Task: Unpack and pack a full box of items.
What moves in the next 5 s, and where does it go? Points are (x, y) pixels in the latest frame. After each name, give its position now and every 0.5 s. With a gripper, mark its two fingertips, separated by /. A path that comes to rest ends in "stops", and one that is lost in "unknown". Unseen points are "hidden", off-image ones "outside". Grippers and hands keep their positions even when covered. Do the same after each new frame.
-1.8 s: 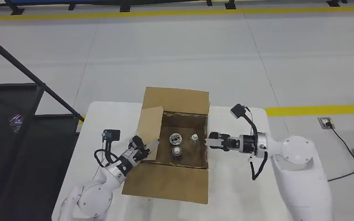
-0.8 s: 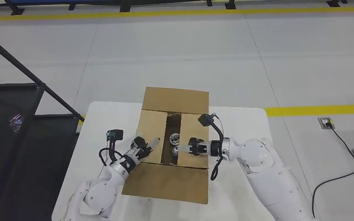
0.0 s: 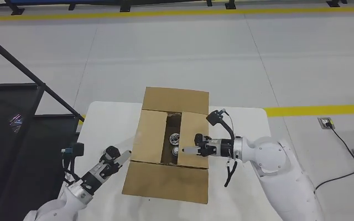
robot's left gripper: (115, 149)/(131, 152) (117, 177)/(128, 183) (127, 183)/(135, 193) (130, 171)/(135, 180) (130, 154)/(142, 160) (139, 146)/(158, 151) (145, 145)/(166, 152) (145, 146)/(166, 153) (147, 144)/(169, 151) (120, 139)/(137, 135) (109, 142)/(122, 134)
robot's right gripper: (183, 151)/(196, 140) (209, 107)/(217, 111) (205, 93)/(216, 103) (202, 92)/(206, 104) (216, 89)/(209, 99) (223, 106)/(210, 114) (220, 93)/(216, 98) (198, 116)/(199, 125) (195, 119)/(198, 133) (195, 124)/(198, 137) (195, 124)/(198, 137)

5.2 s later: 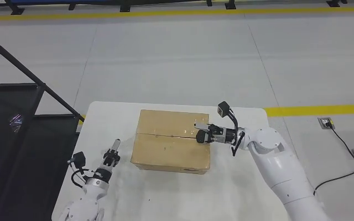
clear tape strip: (118, 146) (118, 146) (116, 145) (104, 135) (108, 127) (124, 122) (136, 117) (148, 119) (156, 130) (160, 135) (161, 135)
robot's left gripper: (113, 155)/(118, 139) (121, 157)/(116, 137) (126, 144)/(116, 125) (107, 131)/(96, 116) (111, 121)/(106, 108) (129, 119)/(132, 107) (138, 117)/(144, 104) (148, 118)/(158, 106) (156, 121)/(168, 110) (159, 123)/(170, 112) (159, 125)/(169, 114)
robot's right gripper: (195, 124)/(198, 137) (195, 124)/(198, 137) (195, 124)/(198, 137) (195, 124)/(198, 137) (195, 124)/(198, 137) (195, 128)/(196, 139) (199, 133)/(199, 142) (203, 133)/(201, 142) (206, 133)/(204, 143) (211, 123)/(206, 131) (180, 121)/(185, 128)

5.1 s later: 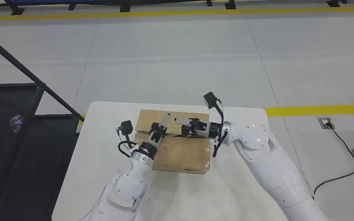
brown cardboard box: (172, 141) (172, 141) (172, 141) (173, 142) (176, 142) (179, 142) (181, 143) stops
clear tape strip: (161, 135) (162, 136) (163, 138) (164, 139) (166, 140) (169, 141) (172, 141) stops
robot's left gripper: (159, 125)/(169, 114) (157, 125)/(165, 113) (130, 125)/(131, 111) (124, 139)/(124, 124) (136, 144)/(136, 130) (140, 146)/(141, 133) (137, 145)/(136, 131) (126, 147)/(122, 132) (128, 148)/(123, 133) (129, 147)/(126, 132) (130, 145)/(127, 130)
robot's right gripper: (176, 119)/(183, 128) (176, 116)/(185, 129) (176, 120)/(186, 133) (174, 124)/(185, 134) (168, 125)/(179, 135) (156, 128)/(167, 138) (145, 131)/(158, 139) (136, 131)/(148, 137) (139, 135)/(153, 142) (159, 127)/(171, 136) (176, 126)/(189, 137)

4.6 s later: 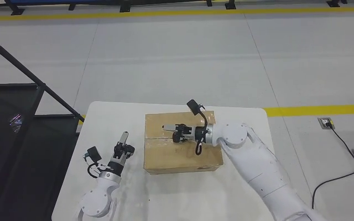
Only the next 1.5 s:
robot's right gripper: (163, 126)/(175, 136) (178, 126)/(192, 137) (192, 121)/(205, 135) (203, 117)/(214, 133)

